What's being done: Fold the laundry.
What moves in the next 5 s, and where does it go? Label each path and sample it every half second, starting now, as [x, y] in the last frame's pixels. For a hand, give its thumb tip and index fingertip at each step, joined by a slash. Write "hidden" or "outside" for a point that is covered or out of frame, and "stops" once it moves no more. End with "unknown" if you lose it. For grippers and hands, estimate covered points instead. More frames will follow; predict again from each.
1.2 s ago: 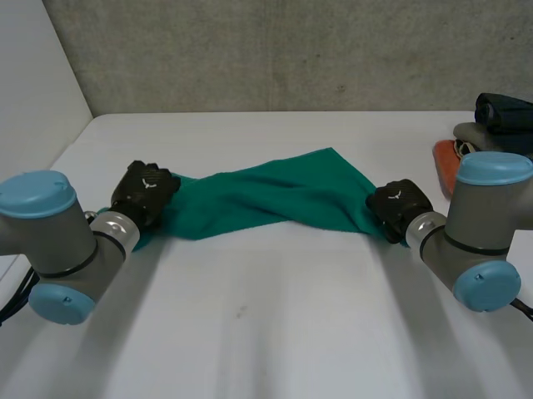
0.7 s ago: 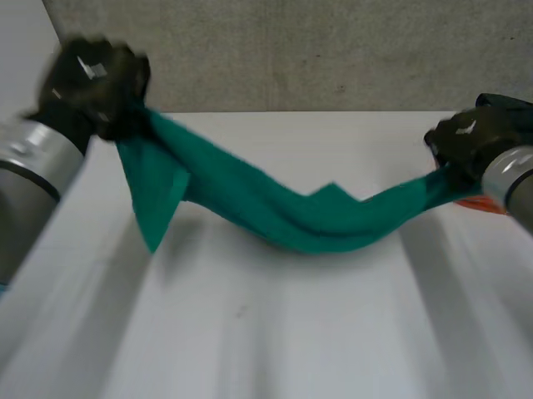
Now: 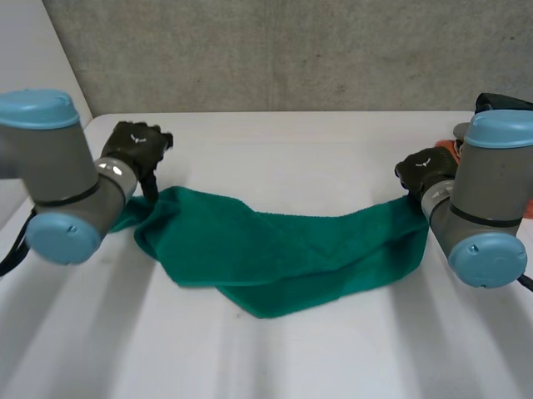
green towel: [275, 248] [275, 248] [282, 252] [285, 257] [280, 255] [310, 158] [329, 161] [303, 176] [269, 183] [268, 100] [261, 142]
left black-gloved robot hand: [152, 199]/[169, 143] [173, 287]/[200, 241] [171, 246]/[189, 219] [161, 245]/[178, 220] [173, 251]/[187, 224] outside [187, 175]/[202, 110] [176, 166]/[190, 114] [161, 155]/[175, 119] [137, 58]/[148, 40] [153, 145]/[163, 124]
right black-gloved robot hand: [416, 202]/[401, 179] [422, 215]/[406, 191] [429, 224]/[408, 199] [438, 243]/[405, 218] [421, 237]/[400, 216] outside [403, 98]/[386, 62] [413, 119]/[396, 85] [426, 145]/[408, 113] [417, 70]/[410, 44] [395, 138]/[384, 111]

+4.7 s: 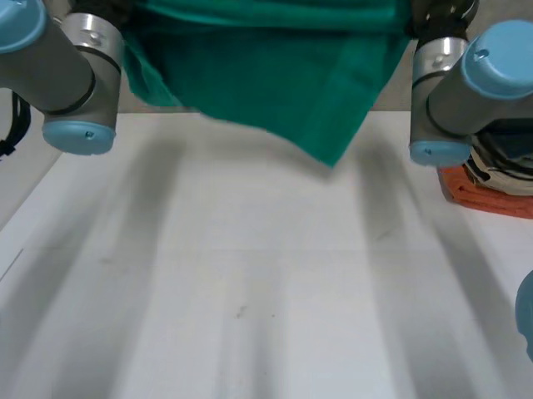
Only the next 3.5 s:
green towel: [271, 58] [259, 174] [261, 180] [256, 133] [250, 86] [250, 63] [271, 139] [283, 185]
left black-gloved robot hand: [127, 10]/[136, 0] [156, 193]/[167, 169] [129, 196]/[141, 172] [107, 139]/[116, 116] [84, 81]/[91, 61] [72, 51]/[77, 32] [100, 129]/[107, 106] [117, 175]/[126, 151]
right black-gloved robot hand: [412, 29]/[410, 7] [393, 180]/[378, 152] [410, 190]/[397, 164] [426, 140]/[414, 113] [442, 91]/[432, 62] [451, 74]/[441, 42] [432, 184]/[412, 150] [421, 250]/[395, 214]

